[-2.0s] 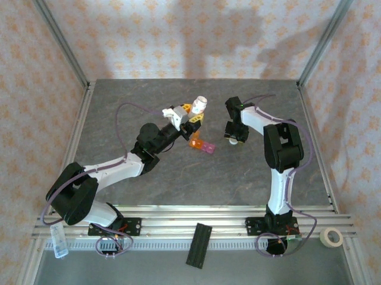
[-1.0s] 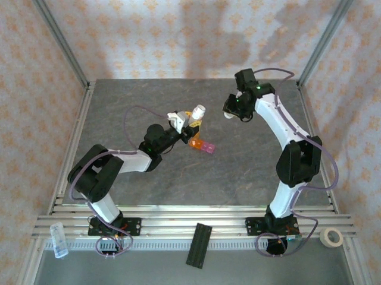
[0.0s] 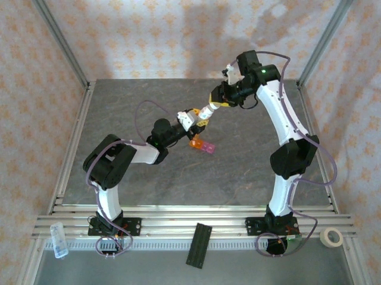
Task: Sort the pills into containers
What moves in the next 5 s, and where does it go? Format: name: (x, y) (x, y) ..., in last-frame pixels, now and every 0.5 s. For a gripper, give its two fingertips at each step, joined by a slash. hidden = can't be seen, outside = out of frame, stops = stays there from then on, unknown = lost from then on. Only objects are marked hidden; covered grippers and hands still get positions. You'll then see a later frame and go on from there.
white pill bottle: (204, 115) (205, 116) (205, 117) (207, 120) (206, 122) (208, 119) (208, 115) (208, 110) stops
white bottle cap: (214, 105) (213, 108) (213, 111) (214, 115) (213, 117) (215, 113) (214, 109) (213, 104) stops
robot's left gripper: (201, 112)/(207, 119) (203, 112)/(208, 119) (204, 113)/(209, 121) (206, 117)/(210, 125) (205, 119)/(209, 127) (207, 117)/(211, 125) (205, 114)/(209, 121) (207, 107)/(211, 114) (210, 107)/(212, 114) stops
robot's right gripper: (212, 102)/(217, 103) (211, 107)/(217, 109) (210, 108)/(215, 110) (210, 114)/(216, 115) (209, 115)/(214, 118) (205, 110)/(215, 117) (210, 89)/(221, 98) (225, 83)/(238, 90) (212, 94)/(226, 96) (210, 99)/(219, 99) (211, 99)/(218, 99)

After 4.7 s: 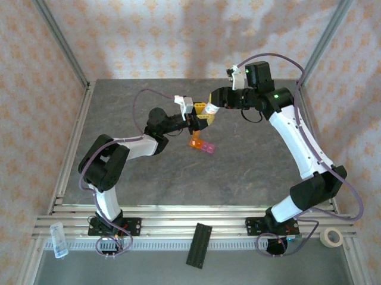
white pill bottle: (210, 110) (209, 110) (208, 110) (207, 110) (208, 111) (209, 112) (209, 112) (206, 115) (206, 117) (208, 114) (210, 112)
white bottle cap: (215, 104) (214, 104) (213, 104) (212, 103) (213, 104) (214, 105) (213, 106) (211, 108) (211, 111) (213, 108) (215, 106)
robot's left gripper: (211, 108)/(213, 115) (208, 109)/(211, 116) (205, 110)/(210, 117) (205, 109)/(210, 116) (209, 110)/(212, 116) (210, 111)/(212, 117) (210, 110)/(212, 117) (206, 113)/(210, 120) (203, 115)/(209, 121) (205, 111)/(211, 118) (210, 112)/(214, 119)
robot's right gripper: (211, 99)/(218, 100) (211, 100)/(217, 102) (209, 100)/(217, 105) (214, 81)/(231, 88) (210, 96)/(223, 95) (208, 100)/(219, 99) (210, 103)/(217, 102) (209, 105)/(215, 107) (207, 106)/(215, 111) (212, 96)/(229, 102) (215, 104)/(230, 102)

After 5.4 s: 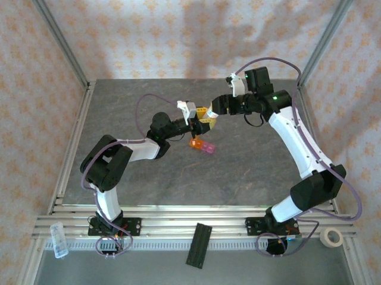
white pill bottle: (210, 115) (210, 115) (211, 115) (207, 114) (205, 114) (206, 115) (205, 116) (202, 116) (204, 114) (206, 109) (208, 110)
white bottle cap: (215, 109) (215, 109) (216, 109) (212, 107) (211, 108) (212, 109) (210, 110) (206, 110) (209, 107) (210, 102) (211, 104)
robot's left gripper: (212, 112)/(215, 119) (210, 112)/(214, 119) (209, 114)/(214, 120) (205, 113)/(210, 120) (206, 113)/(209, 119) (207, 114)/(210, 121) (204, 115)/(208, 121) (199, 115)/(205, 121) (202, 113)/(207, 119) (206, 107)/(209, 113) (208, 112)/(210, 117)
robot's right gripper: (213, 107)/(223, 106) (213, 106)/(219, 107) (209, 106)/(220, 112) (216, 92)/(231, 95) (209, 102)/(221, 102) (208, 106)/(215, 106) (207, 105)/(212, 107) (205, 104)/(210, 108) (221, 93)/(234, 99) (212, 98)/(225, 96) (205, 100)/(217, 99)

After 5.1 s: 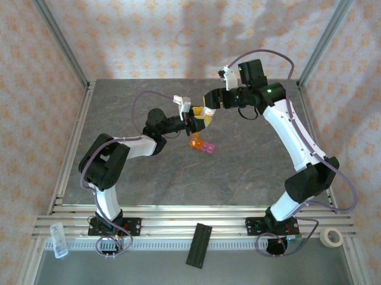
robot's left gripper: (209, 112)/(211, 117) (209, 111)/(211, 117) (206, 115)/(210, 121) (205, 117)/(210, 123) (207, 107)/(211, 113) (211, 111)/(213, 117) (211, 112)/(213, 117) (209, 119)/(213, 125) (208, 112)/(212, 118) (212, 110)/(214, 115) (214, 112)/(216, 118)
robot's right gripper: (205, 102)/(216, 100) (207, 102)/(214, 101) (205, 104)/(211, 105) (208, 103)/(215, 106) (210, 94)/(224, 95) (206, 104)/(216, 102) (208, 103)/(213, 103) (205, 108)/(212, 110) (208, 96)/(221, 102) (208, 99)/(223, 98) (205, 104)/(216, 103)

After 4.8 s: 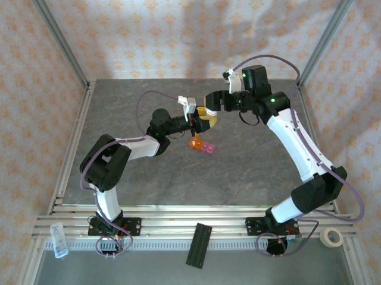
white pill bottle: (211, 113) (213, 114) (213, 114) (214, 117) (216, 122) (231, 128) hidden hidden hidden (248, 140) (248, 140)
white bottle cap: (212, 106) (213, 107) (213, 108) (214, 110) (216, 115) (231, 122) hidden hidden hidden hidden (250, 135)
robot's left gripper: (213, 112)/(215, 117) (214, 113)/(216, 119) (215, 114)/(216, 119) (215, 114)/(217, 119) (212, 110)/(217, 124) (197, 116)/(205, 129) (184, 112)/(198, 123) (179, 108)/(196, 118) (173, 112)/(190, 121) (171, 108)/(189, 115) (169, 102)/(188, 107)
robot's right gripper: (206, 102)/(219, 100) (206, 104)/(213, 103) (205, 105)/(213, 103) (206, 104)/(213, 103) (210, 109)/(217, 109) (228, 116)/(235, 117) (243, 116)/(250, 117) (248, 124)/(254, 127) (247, 127)/(258, 133) (244, 104)/(258, 111) (213, 119)/(227, 121)

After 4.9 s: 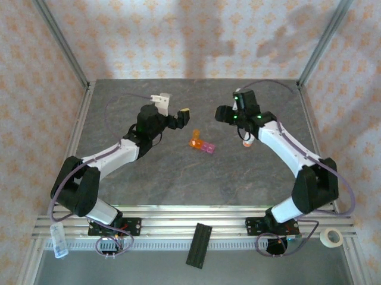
robot's left gripper: (167, 104)/(186, 109) (179, 102)/(184, 104) (187, 114)/(187, 114) (192, 115)/(192, 115) (195, 122)/(195, 122) (197, 128)/(197, 128) (196, 133)/(196, 133) (195, 140)/(195, 140) (194, 144)/(194, 144) stops
robot's right gripper: (219, 113)/(233, 116) (209, 137)/(222, 137) (207, 143)/(221, 143) (207, 145)/(220, 146) stops

